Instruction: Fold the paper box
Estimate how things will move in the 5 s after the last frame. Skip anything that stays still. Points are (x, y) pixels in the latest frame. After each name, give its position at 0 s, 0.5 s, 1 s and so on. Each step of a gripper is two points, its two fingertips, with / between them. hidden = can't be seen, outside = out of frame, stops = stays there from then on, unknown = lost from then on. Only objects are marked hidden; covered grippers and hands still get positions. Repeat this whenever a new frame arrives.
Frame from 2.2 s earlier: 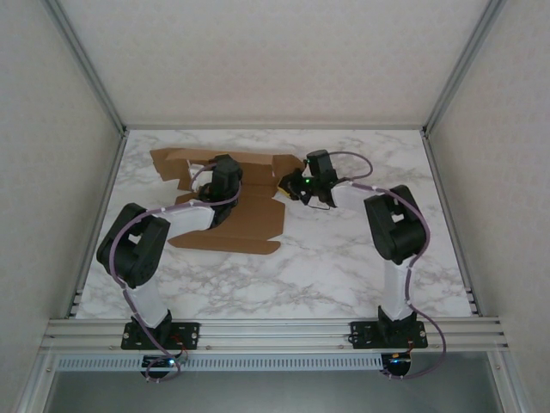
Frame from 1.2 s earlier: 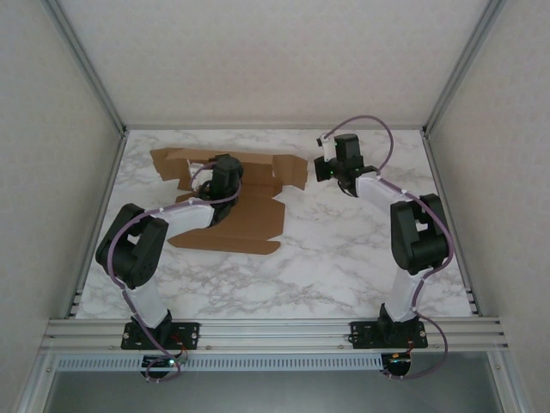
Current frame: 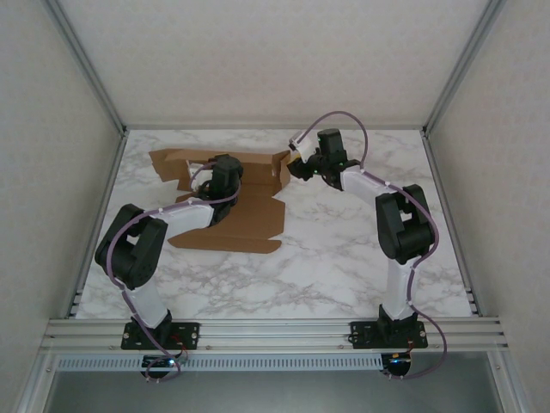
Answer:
robot's right gripper: (288, 165)/(294, 160) (315, 157)/(321, 154) (301, 155)/(304, 152) (292, 173)/(295, 170) (277, 187)/(280, 182) (270, 189)/(277, 181) (269, 190)/(278, 182) (271, 186)/(282, 178) (272, 183)/(286, 176) (269, 170)/(284, 164) (268, 173)/(282, 167)

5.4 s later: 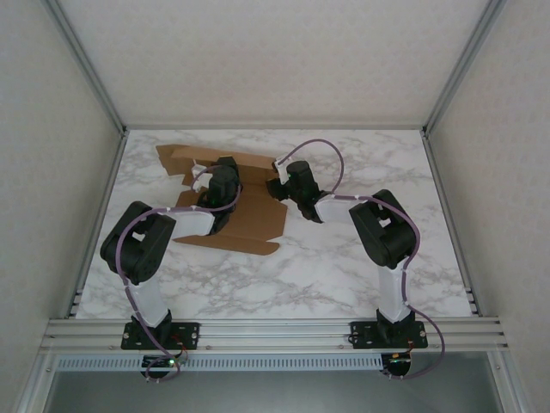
robot's right gripper: (271, 180)/(282, 175) (276, 172)/(280, 170) (277, 163)/(279, 163) (277, 163)/(279, 163) (278, 170)/(286, 170) (277, 180)/(298, 175) (282, 146)/(297, 146) (276, 156)/(289, 158) (283, 162)/(295, 163) (271, 177)/(284, 175) (279, 174)/(282, 173)

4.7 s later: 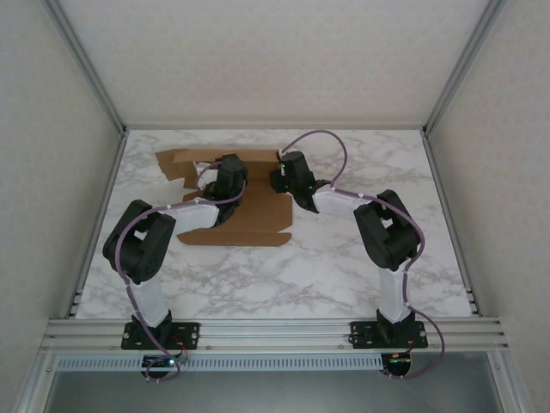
brown cardboard box: (230, 195) (231, 195) (247, 194) (258, 197) (260, 203) stops
robot's left gripper: (231, 157)/(231, 157) (232, 159)/(231, 157) (226, 178)/(227, 163) (225, 195)/(239, 184) (212, 173)/(227, 164) (214, 181)/(228, 174) (205, 171)/(220, 164) (213, 172)/(227, 166) (223, 169)/(227, 165) (206, 173)/(214, 166) (193, 216)/(200, 210)
robot's right gripper: (274, 175)/(284, 173) (280, 171)/(282, 171) (290, 175)/(292, 175) (307, 176)/(308, 176) stops

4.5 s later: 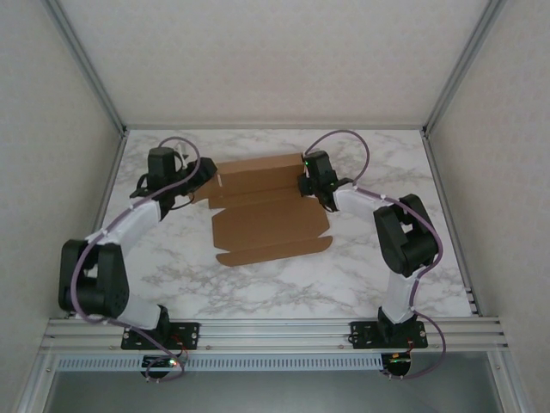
robot's left gripper: (206, 173)/(214, 166) (193, 215)/(200, 209) (203, 203)/(211, 195) (211, 198)/(220, 190) (216, 190)/(224, 183) (231, 188)/(240, 183) (217, 194)/(227, 189) (170, 185)/(188, 180) (170, 176)/(188, 175) (186, 172)/(197, 173) (193, 175)/(194, 175)

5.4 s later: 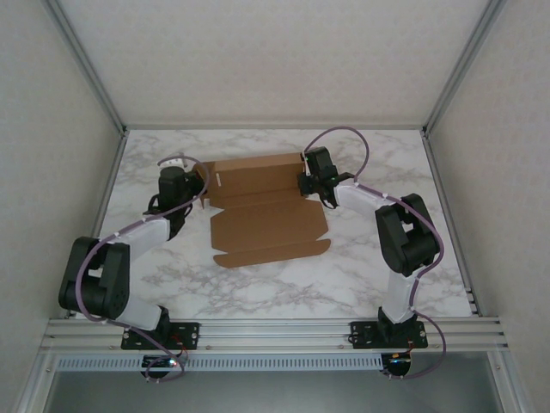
robot's left gripper: (194, 173)/(194, 173) (189, 174)/(197, 171) (150, 156)/(167, 149) (168, 178)/(179, 173) (188, 189)/(197, 183) (202, 182)/(211, 175) (202, 186)/(212, 179) (195, 200)/(209, 195) (203, 198)/(218, 196) (203, 194)/(220, 193) (203, 192)/(220, 192)

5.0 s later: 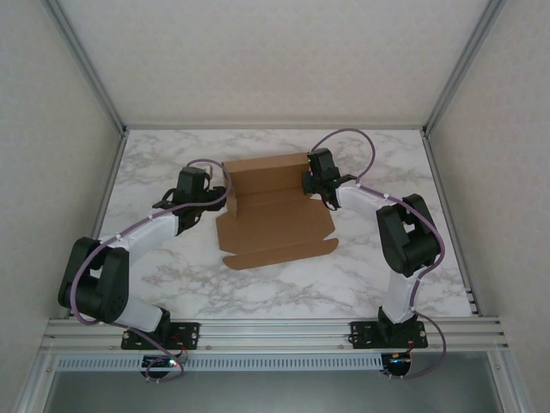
brown cardboard box: (274, 210) (272, 209) (272, 209) (270, 208) (268, 207) (265, 207) (263, 207) (261, 207) (257, 204) (257, 204) (260, 210)
robot's left gripper: (203, 192)/(220, 192) (203, 192)/(220, 193) (212, 193)/(230, 194) (216, 181)/(234, 185) (224, 175)/(229, 176) (222, 174)/(224, 174) (222, 171)/(224, 171) (218, 179)/(229, 177) (221, 173)/(224, 173) (221, 175)/(224, 174) (210, 185)/(228, 182)
robot's right gripper: (312, 179)/(314, 179) (313, 179)/(314, 179) (312, 179)/(314, 179) (312, 180)/(314, 180) (313, 181)/(314, 181) (311, 183)/(313, 183) (309, 187)/(311, 187) stops

